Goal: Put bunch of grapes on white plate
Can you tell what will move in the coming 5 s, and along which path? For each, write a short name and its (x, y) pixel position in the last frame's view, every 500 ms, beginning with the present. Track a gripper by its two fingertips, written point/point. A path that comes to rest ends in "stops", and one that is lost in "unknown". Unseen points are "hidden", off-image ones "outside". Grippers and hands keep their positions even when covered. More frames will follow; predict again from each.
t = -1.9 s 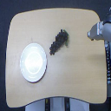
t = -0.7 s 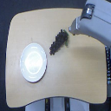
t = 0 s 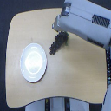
bunch of dark grapes: (59, 42) (59, 42) (59, 42) (59, 42) (59, 43) (59, 42) (59, 42) (59, 41) (59, 41) (58, 39) (56, 37)
grey robot gripper: (57, 31)/(72, 32) (56, 32)/(70, 33) (54, 37)/(68, 38) (53, 42)/(66, 43) (53, 43)/(65, 44) (55, 41)/(64, 42) (56, 40)/(63, 41) (57, 40)/(63, 40) (58, 39)/(63, 40) (57, 38)/(61, 38) (54, 35)/(58, 36)

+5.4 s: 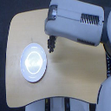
bunch of dark grapes: (53, 35) (46, 43) (39, 51) (32, 59) (34, 59) (36, 59) stops
grey robot gripper: (51, 33)/(56, 34) (44, 41)/(49, 42) (37, 49)/(42, 49) (30, 57)/(35, 57) (32, 58)/(37, 57) (33, 58)/(39, 57) (31, 58)/(41, 57) (30, 58)/(42, 57) (29, 58)/(42, 57) (28, 57)/(42, 56) (26, 53)/(41, 52)

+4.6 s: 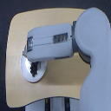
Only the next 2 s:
grey robot gripper: (28, 57)/(42, 56) (26, 52)/(40, 51) (25, 45)/(40, 45) (34, 38)/(49, 39) (51, 30)/(67, 32)

